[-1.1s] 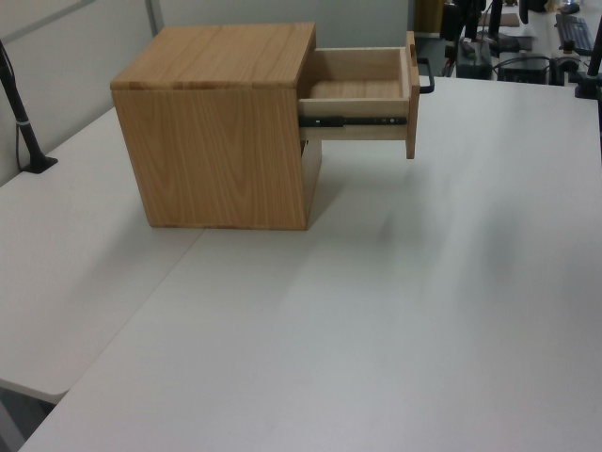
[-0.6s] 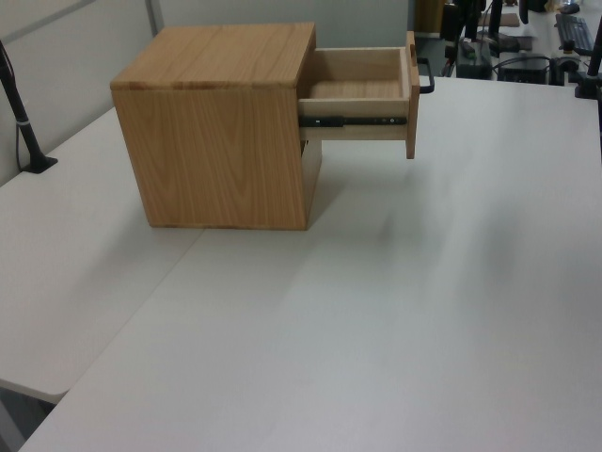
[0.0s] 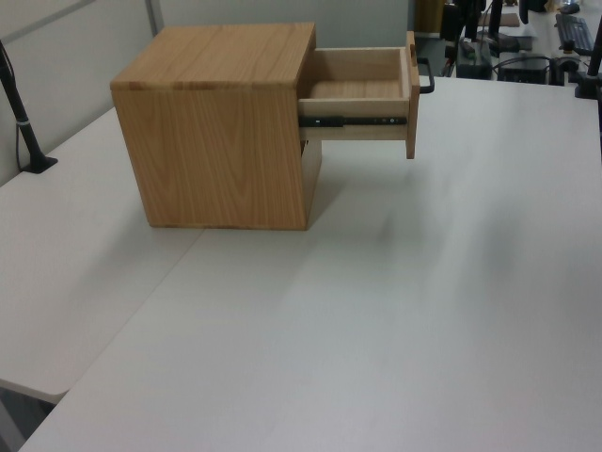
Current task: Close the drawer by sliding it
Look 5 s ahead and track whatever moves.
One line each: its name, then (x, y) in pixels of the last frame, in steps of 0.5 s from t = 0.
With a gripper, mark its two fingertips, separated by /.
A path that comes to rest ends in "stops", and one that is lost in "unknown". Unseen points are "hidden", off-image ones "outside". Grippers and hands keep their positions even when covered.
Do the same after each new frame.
wooden drawer with black handle: (361, 93) (361, 93) (361, 93) (361, 93) (353, 93) (331, 93) (299, 93) (262, 93) (255, 93) stops
gripper: (469, 38)/(450, 57) (467, 37)/(453, 57) (465, 39)/(460, 58) (461, 74)/(460, 80) (433, 83)/(432, 86) (408, 86)/(407, 88) (369, 86)/(367, 88) (335, 87)/(333, 89) (327, 84)/(325, 86) (338, 80)/(336, 82) (405, 77)/(402, 78)

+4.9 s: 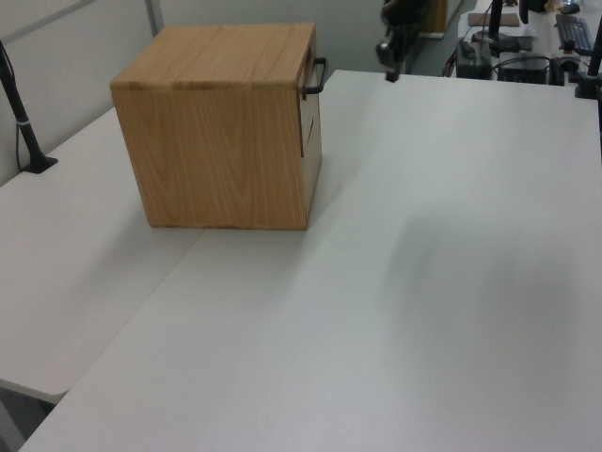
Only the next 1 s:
gripper: (392, 79)/(390, 80) (442, 76)/(439, 78) (458, 71)/(442, 82)

